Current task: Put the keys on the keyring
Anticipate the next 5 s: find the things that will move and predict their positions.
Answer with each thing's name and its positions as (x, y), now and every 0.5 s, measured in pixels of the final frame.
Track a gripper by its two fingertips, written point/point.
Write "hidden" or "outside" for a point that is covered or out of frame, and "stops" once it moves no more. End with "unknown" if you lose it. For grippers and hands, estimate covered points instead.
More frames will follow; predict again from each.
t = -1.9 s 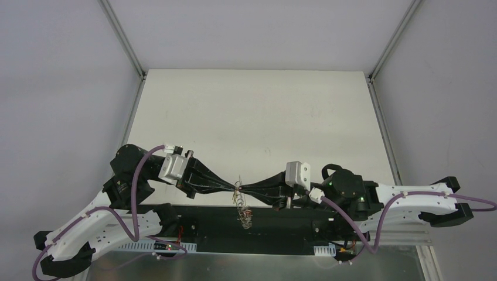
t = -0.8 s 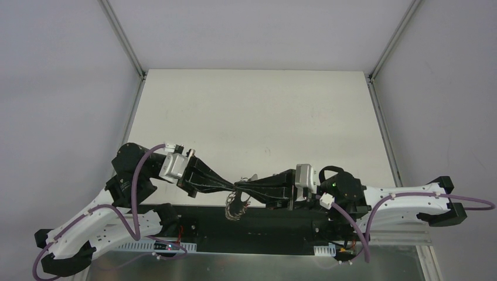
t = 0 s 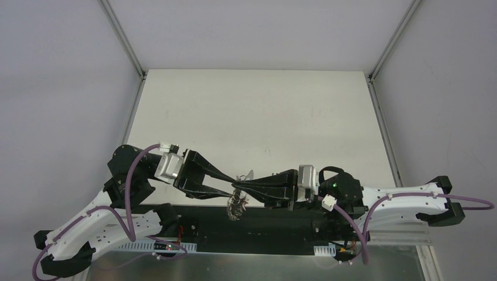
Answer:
large metal keyring plate with small rings: (239, 197) (240, 199) (241, 199) (241, 198) (239, 197) (242, 199) (242, 205) stops
key with red tag: (244, 203) (247, 210) (250, 211) (248, 208) (243, 207) (247, 209) (245, 210) stops
robot's left gripper: (236, 182)/(232, 194) (237, 180)/(234, 190) (237, 180)/(235, 189) (237, 183)/(236, 186) (238, 182)/(238, 183) (239, 187)/(239, 188) (242, 194)/(242, 195) stops
robot's right gripper: (234, 183)/(234, 183) (235, 183)/(235, 183) (235, 184)/(235, 184) (235, 184)/(235, 184) (239, 183)/(239, 182) (255, 187)/(258, 173) (254, 191)/(257, 180) (251, 193)/(253, 184) (242, 193)/(244, 184) (240, 195)/(242, 187) (239, 194)/(240, 190)

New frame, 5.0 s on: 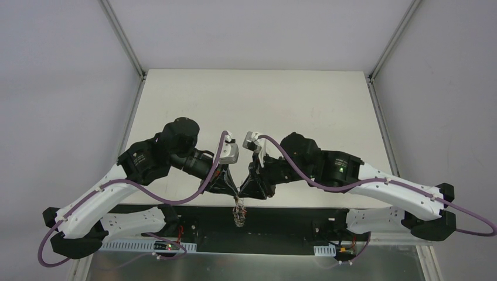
large metal keyring plate with small rings: (240, 207) (238, 206) (240, 212) (241, 208) (240, 203) (239, 202) (238, 201) (238, 202) (237, 203) (229, 219) (220, 235)
key with red tag: (244, 212) (245, 211) (243, 214) (244, 211) (244, 209) (244, 209) (243, 208) (246, 212) (245, 212) (237, 219) (229, 226)
key with blue tag: hidden hidden hidden hidden hidden hidden hidden (241, 217) hidden hidden (207, 237)
robot's left gripper: (239, 193)/(238, 194) (238, 193)/(238, 194) (229, 190)/(227, 197) (234, 187)/(231, 198) (236, 185)/(233, 195) (235, 187)/(234, 192) (234, 191)/(234, 192) (235, 191)/(234, 192) (235, 189)/(234, 193) (236, 185)/(234, 193) (233, 182)/(232, 191)
robot's right gripper: (239, 194)/(240, 190) (239, 195)/(239, 194) (240, 202)/(240, 202) (241, 194)/(241, 194) (241, 191)/(241, 191) (241, 190)/(241, 190) (239, 190)/(239, 189) (236, 188)/(236, 187) stops

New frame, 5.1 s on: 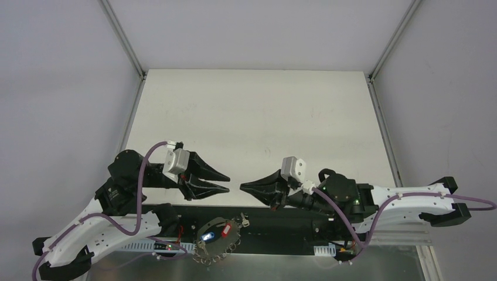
large metal keyring plate with small rings: (217, 240) (217, 240) (217, 240) (217, 240) (217, 238) (217, 238) (217, 238) (217, 238) (217, 238) (221, 231) (225, 223)
key with red tag: (227, 228) (227, 228) (227, 228) (225, 228) (224, 225) (224, 224) (224, 224) (224, 224) (224, 224) (229, 219) (234, 214)
key with yellow tag: (202, 247) (202, 247) (202, 247) (202, 247) (202, 247) (202, 247) (202, 247) (202, 247) (202, 247) (201, 238) (201, 232)
robot's left gripper: (231, 179)/(230, 188) (222, 166)/(225, 173) (210, 164)/(216, 171) (208, 166)/(214, 172) stops
robot's right gripper: (240, 187)/(240, 186) (240, 217)/(245, 202) (244, 244)/(244, 222) (240, 250)/(235, 232) (237, 237)/(237, 237) (239, 224)/(239, 223) (246, 239)/(242, 224) (243, 247)/(236, 232) (240, 243)/(232, 230) (238, 238)/(236, 234) (238, 236)/(238, 235)

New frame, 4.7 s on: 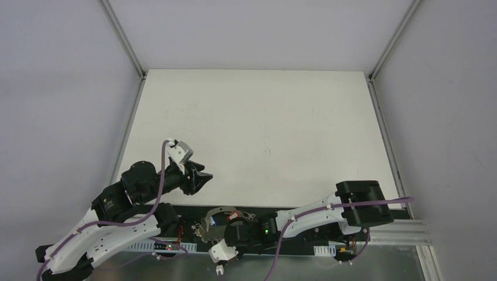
large metal keyring plate with small rings: (224, 225) (226, 222) (240, 204) (250, 178) (259, 177) stops
key with red tag: (235, 215) (234, 213) hidden hidden (264, 186) stops
key with blue tag: (211, 222) hidden hidden hidden (234, 178) stops
key with yellow tag: (200, 231) (201, 234) (213, 215) (231, 185) (231, 168) hidden hidden hidden (233, 168) hidden hidden
robot's left gripper: (206, 166)/(212, 174) (205, 166)/(212, 174) (204, 165)/(211, 173) (204, 165)/(212, 173) (204, 165)/(211, 173) (198, 164)/(206, 171) (194, 162)/(203, 169) stops
robot's right gripper: (237, 236)/(237, 236) (237, 228)/(237, 228) (252, 198)/(252, 198) (255, 169)/(255, 169) (267, 169)/(274, 160) (240, 158)/(253, 145) (232, 165)/(243, 154) (242, 171)/(248, 160) (253, 169)/(254, 158) (247, 170)/(246, 160) (241, 166)/(240, 158)

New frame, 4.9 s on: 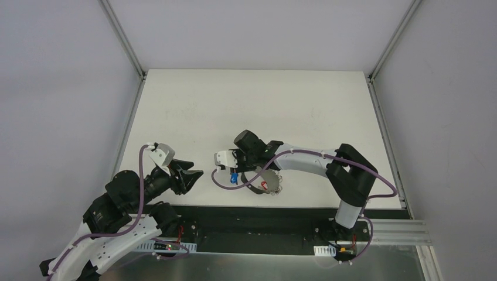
large metal keyring plate with small rings: (260, 178) (260, 178) (260, 178) (262, 178) (262, 175) (259, 181) (255, 187) (248, 191) (244, 193) (253, 196) (252, 196)
key with red tag: (264, 186) (264, 186) (264, 186) (265, 186) (262, 185) (266, 196) (268, 203) hidden (239, 214) (263, 217) (259, 211)
key with blue tag: (234, 178) (234, 178) (234, 177) (239, 175) (244, 176) hidden hidden (246, 202) (241, 199) (245, 199) (245, 202)
key with yellow tag: hidden hidden hidden (237, 168) (244, 167) (247, 174) (248, 182) (247, 189) (244, 186) (243, 188) (239, 191)
robot's left gripper: (194, 163)/(202, 170) (195, 163)/(203, 171) (196, 164)/(204, 171) (194, 164)/(202, 172) (194, 165)/(201, 174) (206, 167)/(212, 177) (229, 166)/(231, 179) (243, 168)/(242, 182) (245, 173)/(241, 186) (244, 176)/(242, 185) (243, 182)/(243, 183)
robot's right gripper: (242, 166)/(241, 158) (242, 167)/(241, 161) (242, 164)/(242, 164) (243, 163)/(243, 162) (247, 162)/(247, 162) (251, 164)/(251, 164) (253, 174)/(253, 173) (250, 183)/(249, 183) stops

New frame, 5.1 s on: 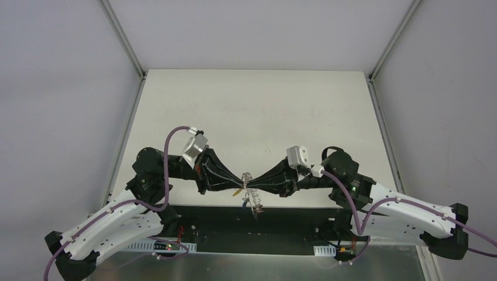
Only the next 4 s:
large metal keyring plate with small rings: (252, 196) (244, 198) (254, 201) (249, 196) (245, 175) (255, 153) (270, 145) stops
key with red tag: (259, 210) (238, 215) (259, 221) (257, 218) (242, 189) (246, 164) hidden hidden hidden
key with yellow tag: (238, 192) (244, 196) (246, 199) (242, 192) hidden hidden hidden hidden hidden
robot's left gripper: (243, 184)/(243, 184) (240, 185)/(240, 186) (242, 183)/(242, 185) (239, 183)/(236, 192) (234, 182)/(233, 193) (230, 183)/(229, 194) (229, 183)/(228, 194) (229, 182)/(229, 193) (220, 164)/(229, 186)
robot's right gripper: (247, 184)/(247, 183) (249, 190)/(249, 190) (249, 196)/(249, 196) (245, 190)/(245, 190) (244, 158)/(244, 157) (257, 147)/(257, 147) (267, 158)/(267, 158) (256, 168)/(274, 156) (259, 153)/(280, 143)

